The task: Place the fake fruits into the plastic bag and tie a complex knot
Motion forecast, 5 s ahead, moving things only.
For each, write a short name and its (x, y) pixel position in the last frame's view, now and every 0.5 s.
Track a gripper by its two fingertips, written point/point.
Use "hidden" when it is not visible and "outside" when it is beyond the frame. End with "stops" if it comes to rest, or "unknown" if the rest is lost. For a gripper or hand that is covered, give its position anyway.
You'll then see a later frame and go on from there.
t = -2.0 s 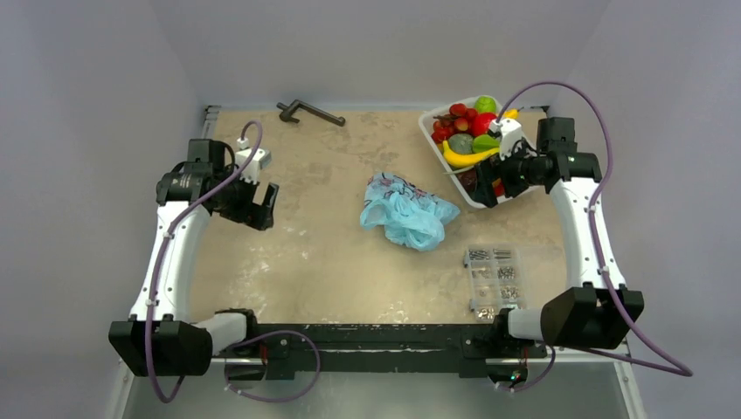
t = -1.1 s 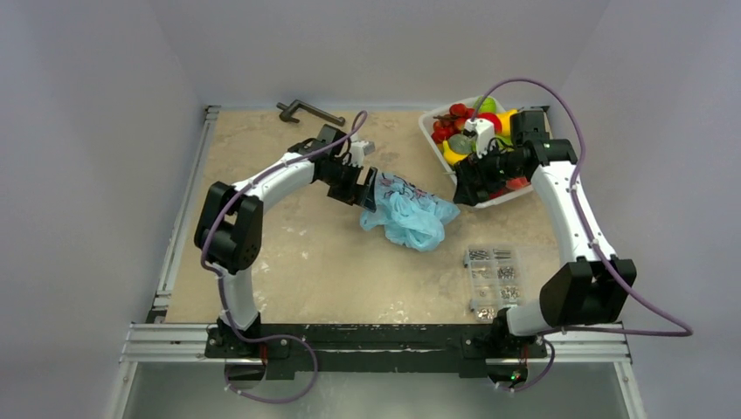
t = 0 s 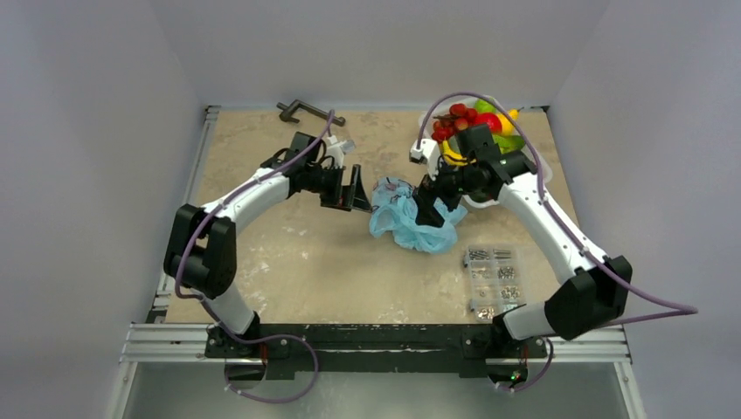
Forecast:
light blue plastic bag: (413, 216) (415, 220) (388, 186) (376, 228) (366, 244) (356, 224) (349, 220) (350, 235) (366, 212) (368, 187) (370, 188)
robot's left gripper: (352, 209)/(371, 210) (378, 228)/(382, 227) (303, 175)/(303, 175) (293, 247)/(295, 249) (307, 178)/(327, 187) (351, 239)/(354, 239) (317, 168)/(317, 168) (322, 203)/(322, 203) (321, 203)/(321, 204) (284, 170)/(305, 201) (310, 192)/(334, 200)
robot's right gripper: (416, 221)/(428, 195) (433, 234)/(439, 223) (457, 166)/(457, 166) (428, 238)/(428, 238) (424, 232)/(424, 232) (424, 230)/(424, 230) (424, 249)/(429, 215) (392, 217)/(403, 184) (382, 203)/(382, 203) (405, 183)/(405, 183) (400, 181)/(400, 181)

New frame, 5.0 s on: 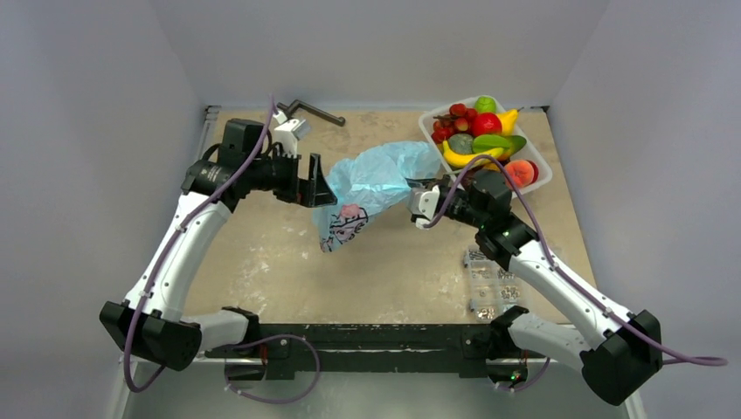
light blue plastic bag: (370, 189) (370, 180) (340, 178) (333, 193) (338, 202) (338, 196) (339, 188) (336, 194) (314, 181) (305, 181) (300, 182)
robot's left gripper: (312, 193)/(336, 200) (309, 199)/(309, 199) (281, 168)/(281, 168) (307, 185)/(307, 185) (318, 191)/(321, 199) (270, 186)/(290, 198) (302, 206)/(310, 199) (255, 200)/(255, 200) (224, 187)/(245, 173) (201, 165)/(234, 161) (216, 148)/(250, 162)
robot's right gripper: (400, 181)/(400, 181) (402, 179)/(402, 179) (401, 197)/(409, 162) (346, 196)/(348, 155) (328, 194)/(328, 194) (352, 193)/(352, 193) (350, 181)/(350, 181) (387, 163)/(387, 163) (361, 144)/(361, 144) (349, 155)/(367, 151) (373, 172)/(390, 165)

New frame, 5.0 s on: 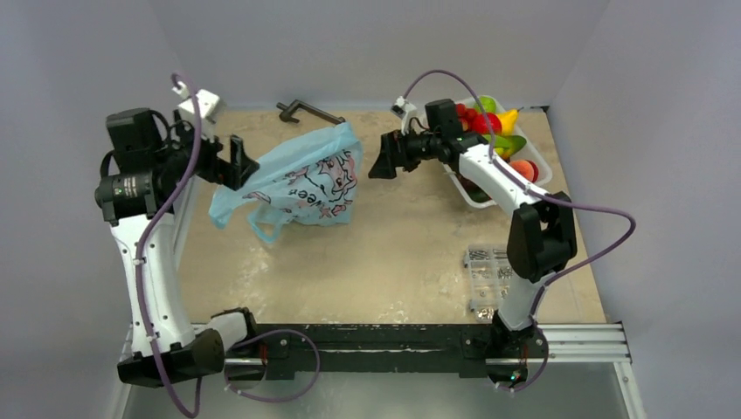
light blue plastic bag: (300, 182) (295, 189) (312, 208) (315, 222) (318, 236) (326, 232) (338, 220) (342, 211) (343, 205) (341, 200) (321, 177)
robot's left gripper: (225, 147)/(258, 164) (255, 157)/(280, 172) (310, 199)/(310, 199) (303, 208)/(317, 239) (249, 187)/(272, 199) (266, 194)/(284, 206) (260, 193)/(260, 193) (217, 139)/(241, 145) (275, 195)/(286, 181) (294, 223)/(300, 218) (226, 169)/(226, 169)
robot's right gripper: (369, 175)/(385, 166) (367, 177)/(380, 161) (408, 123)/(426, 109) (387, 148)/(404, 136) (362, 191)/(379, 184) (350, 213)/(366, 215) (364, 201)/(364, 201) (377, 167)/(377, 167) (371, 167)/(371, 167) (373, 165)/(373, 165) (397, 154)/(397, 154)

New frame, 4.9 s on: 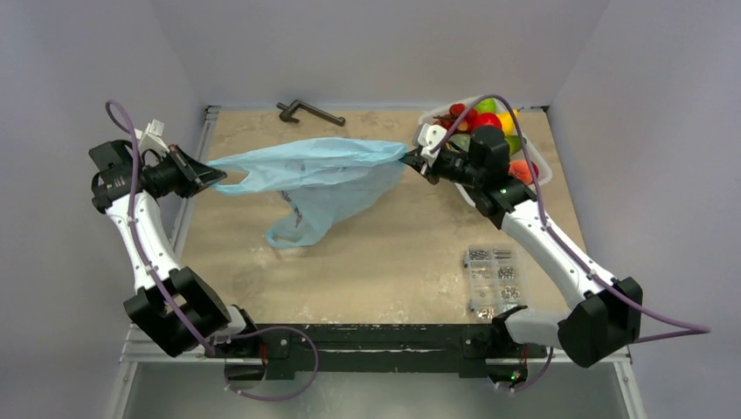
light blue plastic bag: (322, 182) (321, 160) (347, 222) (346, 226) (344, 230) (326, 186) (341, 156) (375, 203) (387, 227) (393, 231) (355, 224)
robot's left gripper: (226, 173)/(226, 173) (238, 147)/(238, 147) (258, 248)/(261, 251) (251, 198)/(271, 205) (300, 208)/(318, 200) (320, 174)/(320, 174) (335, 187)/(335, 187) (335, 234)/(333, 260) (293, 197)/(313, 227) (343, 203)/(347, 237) (333, 203)/(333, 203)
robot's right gripper: (399, 157)/(399, 157) (395, 185)/(399, 170) (386, 209)/(386, 179) (375, 261)/(375, 234) (377, 263)/(378, 235) (376, 195)/(390, 172) (402, 133)/(423, 118) (401, 176)/(419, 164) (405, 186)/(420, 166) (398, 202)/(417, 181) (419, 192)/(442, 180)

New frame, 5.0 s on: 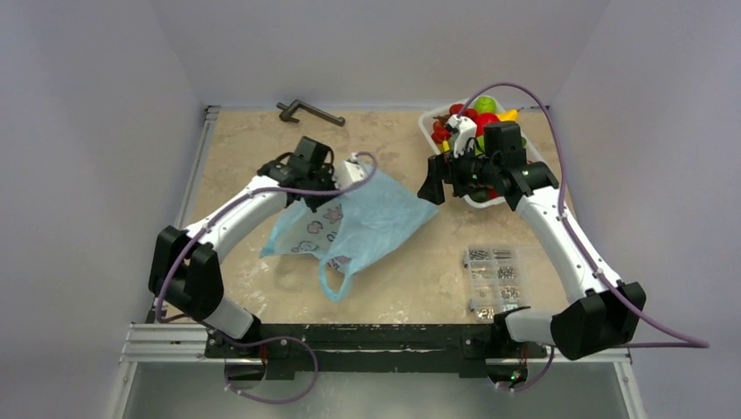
light blue plastic bag: (351, 223) (320, 211) (360, 196) (361, 206) (362, 216) (362, 226) (362, 236) (362, 238) (360, 237) (349, 218) (361, 226)
robot's left gripper: (326, 201)/(326, 201) (306, 208)/(306, 208) (340, 205)/(340, 205) (336, 220)/(336, 220) (320, 190)/(325, 200) (353, 160)/(359, 202) (362, 212)/(362, 212) (352, 207)/(352, 207) (346, 180)/(346, 180) (346, 167)/(346, 167) (347, 165)/(347, 165)
robot's right gripper: (419, 193)/(442, 181) (404, 188)/(423, 176) (389, 191)/(411, 157) (407, 169)/(428, 136) (390, 182)/(390, 182) (387, 205)/(387, 205) (392, 197)/(392, 197) (391, 178)/(396, 169) (416, 188)/(430, 168) (419, 217)/(436, 196) (388, 208)/(406, 187)

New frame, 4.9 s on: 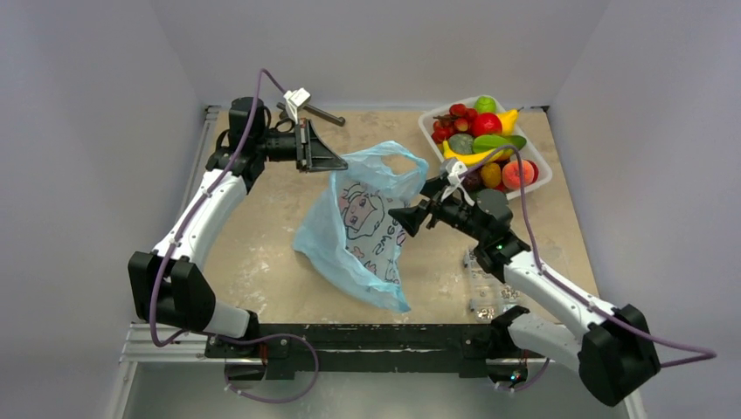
light blue plastic bag: (361, 226) (360, 228) (361, 239) (364, 241) (367, 243) (367, 241) (368, 218) (368, 199) (364, 195) (357, 181) (358, 186)
robot's left gripper: (347, 165)/(347, 165) (306, 155)/(306, 155) (311, 178)/(311, 178) (312, 155)/(321, 191) (342, 196)/(335, 224) (356, 164)/(356, 164) (326, 157)/(340, 150) (300, 162)/(327, 165) (319, 198)/(348, 197) (328, 186)/(328, 186) (328, 180)/(328, 180)
robot's right gripper: (389, 210)/(408, 188) (402, 212)/(402, 212) (402, 219)/(403, 215) (396, 211)/(396, 211) (391, 213)/(391, 213) (393, 207)/(393, 207) (397, 195)/(397, 195) (406, 170)/(406, 170) (400, 166)/(400, 166) (398, 148)/(407, 146) (421, 120)/(446, 108)

